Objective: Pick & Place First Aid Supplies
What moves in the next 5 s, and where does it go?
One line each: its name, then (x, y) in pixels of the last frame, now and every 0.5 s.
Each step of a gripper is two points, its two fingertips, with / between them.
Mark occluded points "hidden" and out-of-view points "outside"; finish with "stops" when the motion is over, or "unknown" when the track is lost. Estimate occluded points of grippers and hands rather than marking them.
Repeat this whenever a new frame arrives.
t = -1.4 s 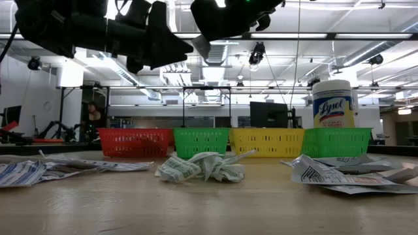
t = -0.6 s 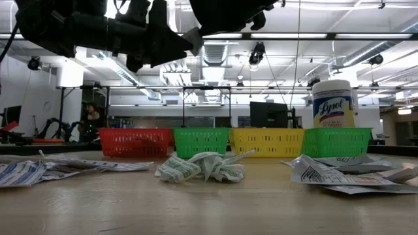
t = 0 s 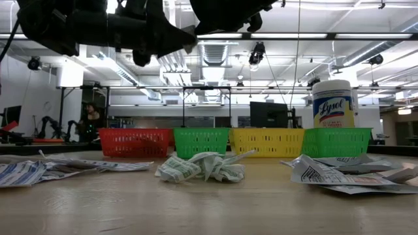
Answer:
small white packet: (188, 39) (174, 61) (160, 83) (148, 102) (148, 110) (147, 118) (147, 123) hidden hidden hidden hidden
robot's left gripper: (194, 42)/(195, 41) (186, 59)/(186, 59) (155, 91)/(155, 91) (153, 108)/(153, 108) (159, 120)/(159, 120) (152, 126)/(152, 126) (151, 127)/(152, 127) (149, 121)/(157, 115) (160, 95)/(165, 89) (163, 55)/(163, 46) (151, 51)/(150, 40)
robot's right gripper: (197, 33)/(197, 33) (201, 38)/(201, 38) (235, 47)/(235, 47) (276, 6)/(276, 6) (317, 3)/(317, 3) (333, 2)/(333, 2) outside outside outside outside outside

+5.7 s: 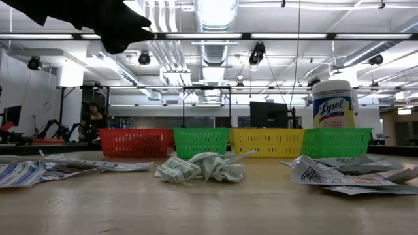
small white packet: hidden hidden hidden hidden hidden hidden (400, 65) (330, 67) (269, 49) (244, 42) (239, 39)
robot's left gripper: (153, 36)/(150, 25) (153, 36)/(150, 25) (152, 36)/(150, 25) (152, 36)/(150, 25) (152, 36)/(150, 25) (152, 36)/(150, 25) (153, 37)/(151, 26) (168, 41)/(167, 30) (185, 38)/(185, 26) (205, 45)/(205, 34) (228, 38)/(231, 29)
robot's right gripper: outside outside outside outside outside outside outside (319, 65)/(319, 65) (271, 54)/(271, 54) (244, 44)/(244, 44) (243, 37)/(243, 37)

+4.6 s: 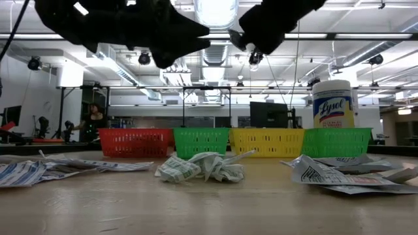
small white packet: (238, 40) (239, 38) (240, 36) (239, 33) (239, 33) (240, 34) (238, 34) (236, 35) (234, 39) (179, 82) (149, 110)
robot's left gripper: (210, 43)/(211, 33) (228, 37)/(231, 28) (225, 46)/(230, 36) (226, 43)/(231, 33) (227, 46)/(231, 36) (223, 43)/(227, 33) (230, 41)/(234, 30) (234, 40)/(238, 31) (233, 43)/(233, 43) (176, 82)/(176, 82) (147, 111)/(147, 111)
robot's right gripper: (242, 42)/(242, 42) (244, 37)/(244, 37) (245, 36)/(245, 36) (243, 34)/(243, 34) (244, 33)/(244, 33) (245, 34)/(245, 34) (243, 33)/(243, 33) (242, 33)/(242, 33) (240, 34)/(240, 34) (261, 53)/(261, 53) (269, 54)/(269, 54)

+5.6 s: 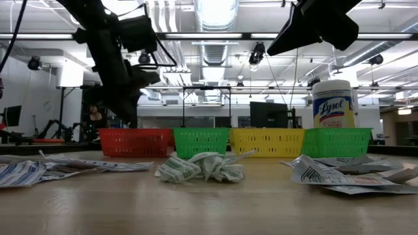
robot's left gripper: (134, 128)/(134, 128) (131, 128)/(136, 127) (125, 100)/(133, 96) (125, 75)/(128, 69) (133, 57)/(130, 49) (124, 49)/(118, 40) (115, 37)/(107, 28) (107, 46)/(98, 37) (103, 48)/(94, 39) stops
robot's right gripper: (269, 54)/(269, 54) (269, 53)/(269, 53) (269, 54)/(269, 54) (269, 53)/(269, 53) (284, 71)/(284, 71) (260, 51)/(260, 51) (237, 80)/(237, 80) (221, 105)/(221, 105) (214, 136)/(213, 135) (218, 140)/(208, 135) (221, 143)/(210, 139)

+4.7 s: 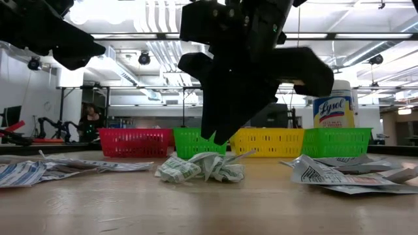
green and white wrapped bandage: (216, 163) (217, 164) (217, 164) (218, 163) (218, 163) (217, 163) (217, 163) (217, 164) (224, 165) (240, 166) (243, 165)
robot's right gripper: (220, 141)/(209, 136) (220, 162)/(209, 156) (216, 165)/(207, 160) (211, 163)/(208, 161) (208, 152)/(202, 148) (205, 151)/(196, 148) (204, 153)/(195, 150) (208, 164)/(199, 160) (223, 170)/(216, 167) (252, 174)/(244, 172) (255, 174)/(251, 173)

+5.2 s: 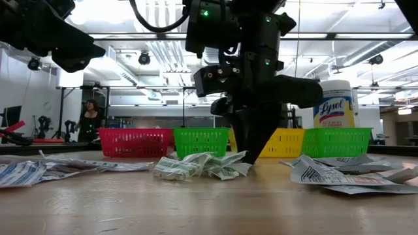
green and white wrapped bandage: (244, 165) (250, 155) (260, 129) (275, 88) (298, 82) (313, 99) (317, 114) (321, 129) hidden hidden hidden
robot's left gripper: (103, 51)/(94, 41) (107, 49)/(98, 38) (113, 56)/(104, 46) (113, 61)/(105, 52) (113, 61)/(106, 51) (114, 59)/(106, 49) (114, 59)/(106, 49) (114, 58)/(106, 48) (114, 48)/(105, 36) (148, 56)/(141, 46) (175, 82)/(174, 80)
robot's right gripper: (253, 169)/(250, 168) (251, 157)/(251, 157) (272, 121)/(272, 121) (281, 75)/(281, 75) (302, 80)/(302, 80) (329, 109)/(329, 109) (330, 129)/(331, 129) (328, 131)/(331, 130) (316, 109)/(316, 109) (310, 93)/(307, 94) (315, 58)/(313, 59)

